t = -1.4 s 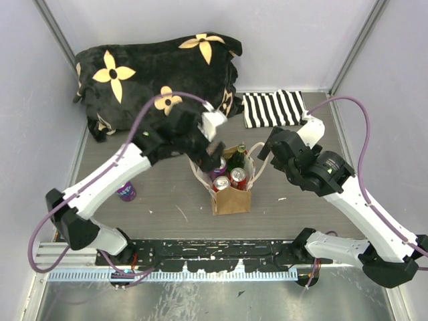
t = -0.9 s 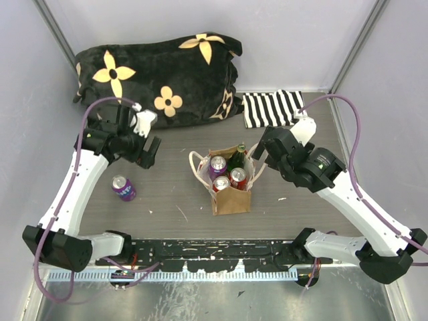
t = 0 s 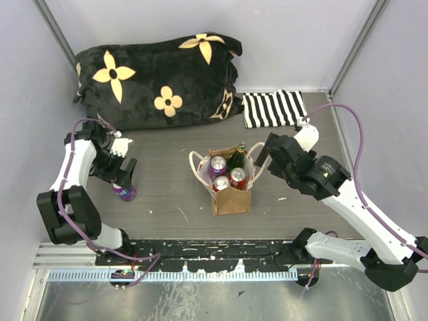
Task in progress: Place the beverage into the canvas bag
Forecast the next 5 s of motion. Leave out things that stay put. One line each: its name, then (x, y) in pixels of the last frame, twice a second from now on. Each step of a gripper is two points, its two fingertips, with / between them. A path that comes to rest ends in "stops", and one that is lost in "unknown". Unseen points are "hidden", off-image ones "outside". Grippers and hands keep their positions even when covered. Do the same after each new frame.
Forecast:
purple soda can: (124, 189) (144, 152) (167, 110) (221, 148) (231, 167) (235, 177) (237, 184) (238, 190) (239, 191) stops
robot's left gripper: (111, 182)/(129, 189) (115, 183)/(127, 187) (145, 111)/(157, 119) (204, 143)/(212, 156) (217, 162)/(223, 176) (221, 167)/(225, 181) (223, 179)/(224, 193) (229, 182)/(230, 196) (229, 184)/(231, 198) stops
robot's right gripper: (261, 156)/(287, 167) (259, 157)/(285, 167) (260, 163)/(286, 173) (274, 164)/(300, 178) (281, 168)/(306, 183) (282, 169)/(307, 185) (282, 170)/(307, 185) (282, 170)/(307, 185) (284, 171)/(308, 187) stops

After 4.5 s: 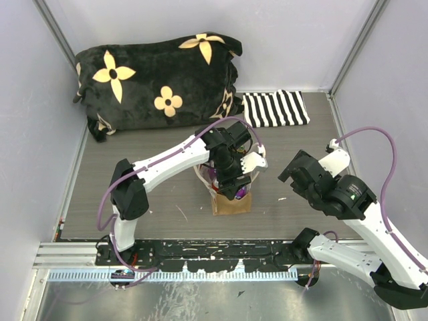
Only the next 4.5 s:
robot's left gripper: (230, 185)/(232, 198) (231, 186)/(233, 200) (231, 188)/(233, 201) (231, 188)/(233, 201) (231, 188)/(233, 204) (231, 190)/(233, 203) (231, 189)/(233, 205) (231, 189)/(234, 205) (231, 188)/(234, 206) (232, 174)/(238, 194)

